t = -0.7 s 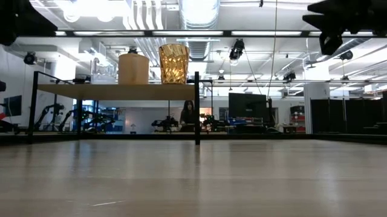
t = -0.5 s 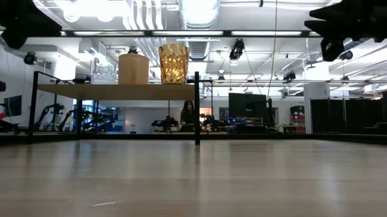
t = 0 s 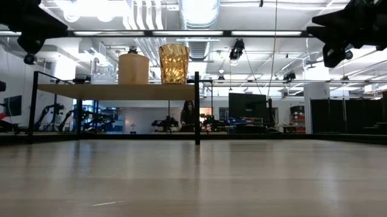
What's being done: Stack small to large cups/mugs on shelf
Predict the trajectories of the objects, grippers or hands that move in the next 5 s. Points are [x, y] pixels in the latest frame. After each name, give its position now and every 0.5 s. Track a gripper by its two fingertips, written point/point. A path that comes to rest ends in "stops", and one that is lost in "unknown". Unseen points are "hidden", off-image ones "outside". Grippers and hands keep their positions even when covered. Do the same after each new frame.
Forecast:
robot's left gripper: [71, 36]/[69, 31] [79, 35]/[77, 30] [94, 49]/[92, 44] [101, 60]/[99, 56] stops
robot's right gripper: [311, 22]/[307, 29] [309, 33]/[305, 39] [309, 31]/[305, 38] [309, 33]/[305, 40] [308, 50]/[304, 57] stops

